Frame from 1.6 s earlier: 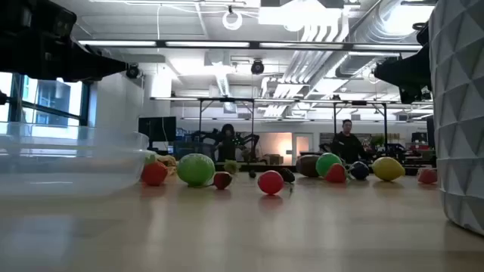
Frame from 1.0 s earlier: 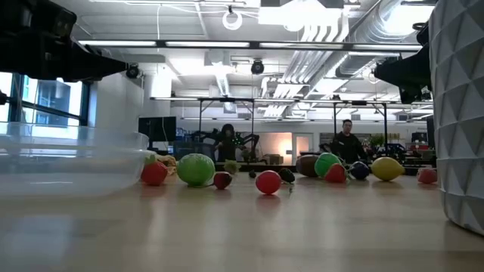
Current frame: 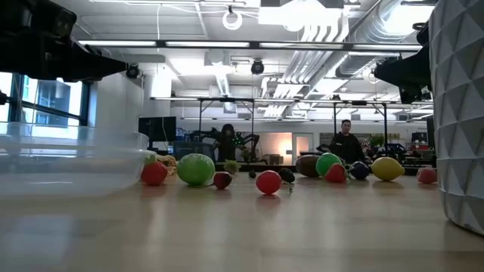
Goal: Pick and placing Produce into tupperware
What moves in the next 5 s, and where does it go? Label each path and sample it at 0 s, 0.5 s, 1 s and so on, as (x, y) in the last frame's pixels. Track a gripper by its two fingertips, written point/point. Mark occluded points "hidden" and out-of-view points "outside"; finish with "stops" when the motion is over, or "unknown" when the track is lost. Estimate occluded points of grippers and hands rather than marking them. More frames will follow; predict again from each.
clear plastic container: (54, 160) (54, 160) (54, 160) (54, 160) (54, 160) (54, 160) (54, 160) (54, 160) (54, 160) (61, 160) (68, 160)
robot's left gripper: (128, 68)/(126, 68) (128, 68)/(126, 68) (128, 68)/(126, 67) (127, 31)/(125, 27) outside outside (151, 4)/(147, 0) (152, 32)/(147, 28) (91, 83)/(85, 80) (98, 148)/(90, 147) (143, 167)/(136, 167)
robot's right gripper: (375, 75)/(374, 77) (375, 75)/(374, 77) (375, 75)/(374, 77) (375, 75)/(374, 77) (373, 62)/(372, 64) (374, 36)/(373, 39) (377, 22)/(376, 25) (383, 18)/(382, 20) (359, 52)/(360, 54) (355, 74)/(355, 75) (362, 72)/(362, 73)

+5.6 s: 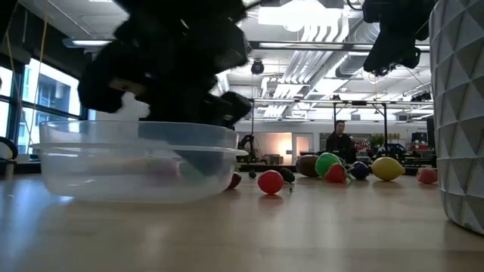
clear plastic container: (138, 161) (194, 162) (217, 162) (228, 162) (220, 162) (204, 162) (188, 161) stops
bright red cherry: (271, 182) (302, 182) (302, 182) (302, 181) (309, 182) (303, 182) (298, 182) stops
dark red cherry: (232, 180) (253, 178) (260, 178) (271, 176) hidden hidden (271, 178) stops
robot's left gripper: (220, 176)/(213, 176) (265, 157)/(260, 158) (255, 164)/(251, 165) (253, 163)/(250, 163) (195, 176)/(185, 175) (153, 180)/(139, 179) (189, 169)/(176, 168) (229, 105)/(223, 103) (201, 40)/(199, 38) (181, 58)/(180, 56) (179, 71)/(177, 71)
robot's right gripper: (367, 69)/(367, 71) (373, 70)/(373, 72) (373, 72)/(374, 73) (372, 72)/(373, 74) (374, 72)/(374, 74) (374, 73)/(375, 74) (376, 72)/(376, 74) (376, 72)/(376, 74) (373, 70)/(374, 72) (357, 73)/(357, 75) (337, 79)/(340, 84)

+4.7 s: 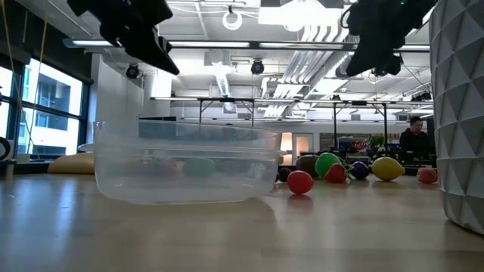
green pear: (329, 165) (329, 165) (329, 165) (322, 165) (312, 165) (308, 166) (307, 166) (307, 166) (308, 166) (309, 167) (307, 163)
robot's right gripper: (349, 74)/(350, 75) (334, 96)/(338, 102) (339, 139)/(341, 144) (333, 165)/(336, 168) (318, 163)/(322, 167) (309, 163)/(313, 167) (301, 163)/(306, 168) (303, 165)/(308, 169) (304, 178)/(309, 179) stops

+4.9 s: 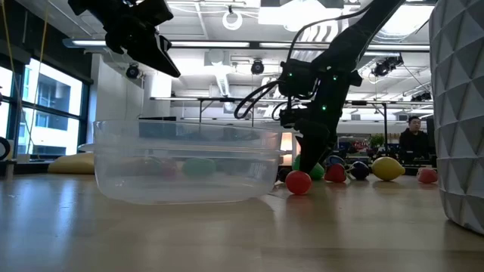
clear plastic container: (188, 161) (188, 161) (188, 161) (188, 161) (188, 161) (188, 161) (188, 161) (188, 161) (188, 161) (215, 162) (235, 162)
green pear: (309, 167) (300, 147) (275, 40) (268, 2) (273, 1) (267, 3) (243, 25) (219, 79) (231, 117) (240, 143) (243, 157)
bright red cherry: (298, 182) (298, 182) (298, 182) (298, 182) (298, 182) (298, 182) (298, 182) (298, 182) (298, 182) (309, 182) (317, 181)
robot's left gripper: (179, 77)/(177, 76) (179, 77)/(177, 76) (179, 77)/(177, 76) (179, 76)/(177, 76) (179, 72)/(178, 72) (141, 8)/(137, 6) (116, 1)/outside stops
robot's right gripper: (302, 178)/(307, 177) (293, 153)/(298, 156) (264, 36)/(263, 53) outside/(255, 15) outside/(256, 11) outside (229, 19)/(219, 41) (212, 85)/(201, 101) (221, 134)/(208, 143) (245, 160)/(233, 165) (239, 164)/(232, 166)

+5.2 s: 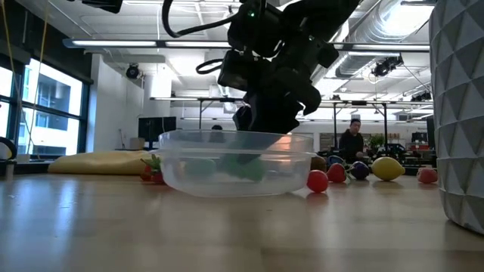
brown kiwi: (311, 165) (311, 165) (311, 165) (311, 165) (311, 165) (311, 165) (311, 165) (310, 166) (309, 165) (307, 161) (304, 157)
robot's right gripper: (239, 164)/(231, 166) (240, 129)/(230, 136) (244, 55)/(249, 66) (312, 91)/(321, 97) (319, 138)/(328, 142) (311, 148)/(320, 151) (308, 161)/(317, 163) (302, 164)/(312, 167) (302, 166)/(312, 168) (303, 171)/(312, 172) (304, 171)/(311, 172)

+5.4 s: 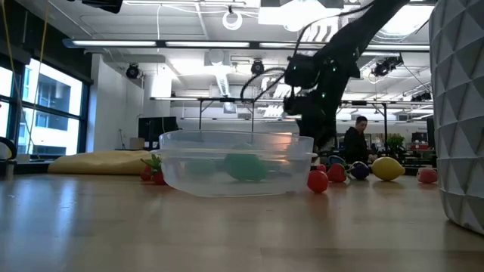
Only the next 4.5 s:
brown kiwi: (302, 153) (294, 75) (277, 33) (254, 105) (240, 150) (240, 159) (245, 161) stops
robot's right gripper: (301, 156)/(307, 159) (290, 53)/(291, 65) (274, 34)/(270, 50) (248, 101)/(240, 112) (243, 160)/(240, 165) (243, 163)/(242, 168) (237, 140)/(236, 147) (261, 65)/(272, 75) (309, 92)/(324, 97) (325, 127)/(340, 133)

